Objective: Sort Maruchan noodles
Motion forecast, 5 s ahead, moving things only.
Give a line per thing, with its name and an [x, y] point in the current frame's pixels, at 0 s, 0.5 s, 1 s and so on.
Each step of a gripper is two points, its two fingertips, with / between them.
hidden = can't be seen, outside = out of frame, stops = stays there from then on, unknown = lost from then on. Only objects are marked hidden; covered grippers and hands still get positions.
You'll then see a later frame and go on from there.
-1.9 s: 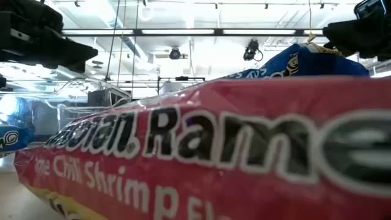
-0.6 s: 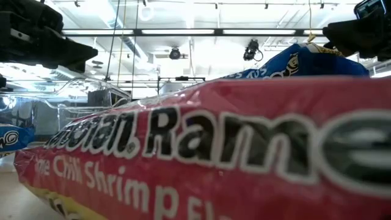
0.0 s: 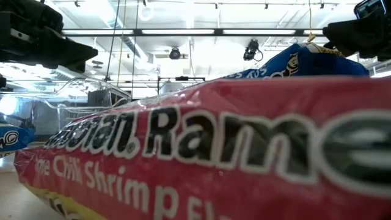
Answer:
robot's right gripper: [325, 29]/[320, 32] [320, 34]/[316, 37] [308, 41]/[306, 43] [298, 24]/[297, 28] [282, 27]/[281, 31] outside/[269, 3] [254, 17]/[254, 21] [275, 47]/[274, 52] [320, 67]/[315, 70] [337, 114]/[309, 113] [338, 134]/[312, 132]

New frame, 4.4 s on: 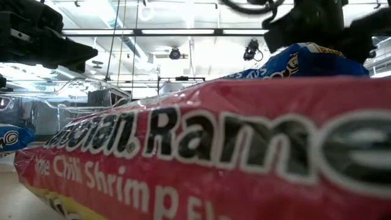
robot's right gripper: [342, 106]/[317, 107] [336, 131]/[310, 128] [344, 142]/[323, 140] [329, 122]/[328, 122] [248, 38]/[248, 38] [193, 53]/[193, 53] [178, 93]/[178, 93] [180, 94]/[180, 94] [179, 99]/[179, 99] [175, 106]/[175, 106] [171, 108]/[174, 109]

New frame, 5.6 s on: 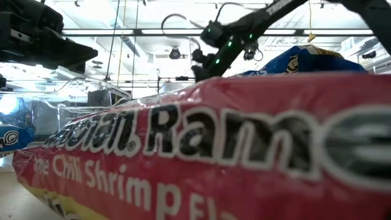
robot's right gripper: [191, 95]/[196, 96] [264, 89]/[272, 88] [323, 123]/[334, 119] [319, 115]/[330, 113] [329, 136]/[341, 133] [290, 112]/[300, 111] [292, 133]/[301, 132] [292, 105]/[300, 107] [318, 107]/[303, 106] [334, 123]/[309, 122] [340, 125]/[315, 124]

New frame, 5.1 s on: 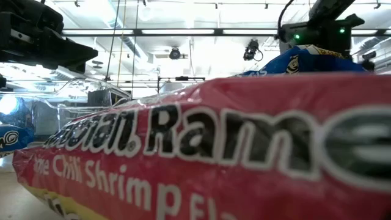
robot's right gripper: [346, 124]/[321, 125] [331, 137]/[310, 137] [308, 137]/[306, 137] [241, 60]/[241, 60] [196, 67]/[196, 67] [191, 105]/[192, 105] [183, 107]/[185, 108] [200, 105]/[203, 106] [184, 111]/[189, 111] [185, 127]/[187, 126] [184, 109]/[184, 109]

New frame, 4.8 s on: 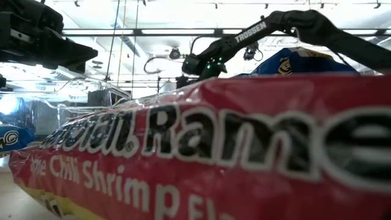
robot's right gripper: [185, 121]/[185, 121] [182, 97]/[182, 97] [177, 101]/[177, 101] [178, 112]/[178, 112] [182, 104]/[185, 104] [180, 122]/[183, 120] [186, 120]/[186, 120] [173, 74]/[173, 74] [164, 81]/[164, 81] [176, 87]/[176, 87] [180, 102]/[180, 102]

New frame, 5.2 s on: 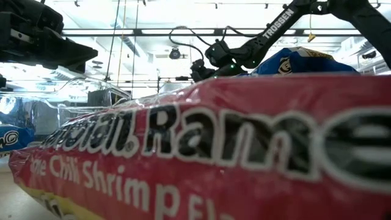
robot's left gripper: [98, 55]/[95, 53] [98, 55]/[94, 53] [98, 55]/[94, 53] [98, 55]/[94, 53] [98, 55]/[94, 53] [101, 57]/[98, 55] [105, 38]/[104, 33] outside outside outside outside
robot's right gripper: [178, 101]/[178, 101] [170, 101]/[170, 102] [171, 105]/[174, 107] [195, 117]/[198, 116] [183, 134]/[186, 135] [182, 115]/[185, 115] [210, 99]/[212, 101] [237, 115]/[236, 115] [237, 82]/[236, 82] outside outside

